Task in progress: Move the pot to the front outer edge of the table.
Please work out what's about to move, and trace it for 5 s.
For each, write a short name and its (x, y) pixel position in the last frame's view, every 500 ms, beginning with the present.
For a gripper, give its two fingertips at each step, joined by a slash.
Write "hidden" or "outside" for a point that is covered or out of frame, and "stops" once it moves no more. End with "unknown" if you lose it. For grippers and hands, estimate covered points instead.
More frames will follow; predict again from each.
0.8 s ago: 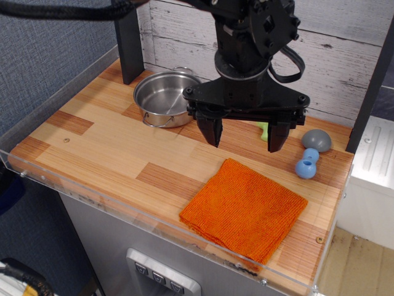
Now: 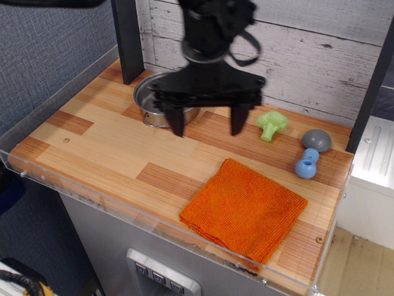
silver metal pot: (169, 99) (169, 99) (169, 99) (169, 99) (169, 99) (168, 99) (167, 100) (167, 103) (162, 111) (131, 127) (90, 129)
black robot gripper: (179, 136)/(236, 134) (146, 123)/(198, 114) (126, 114)/(171, 100) (117, 116)/(156, 101) (115, 123)/(151, 109) (119, 124)/(148, 112) (128, 123)/(145, 115) (136, 123)/(145, 117) (126, 132)/(136, 125) (93, 151)/(102, 144) (55, 157)/(64, 149)

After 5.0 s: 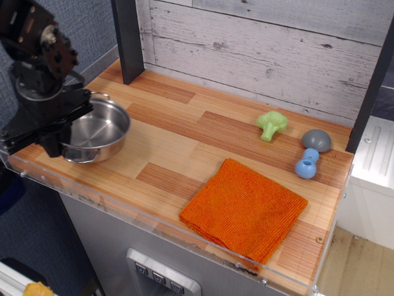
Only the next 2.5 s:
silver metal pot: (90, 129) (81, 132) (78, 130) (80, 125) (84, 120) (86, 119)
black robot gripper: (55, 157)/(64, 149) (48, 159)/(57, 151) (47, 164)/(59, 153) (46, 168)/(66, 150) (46, 169)/(78, 139) (41, 157)/(79, 129)

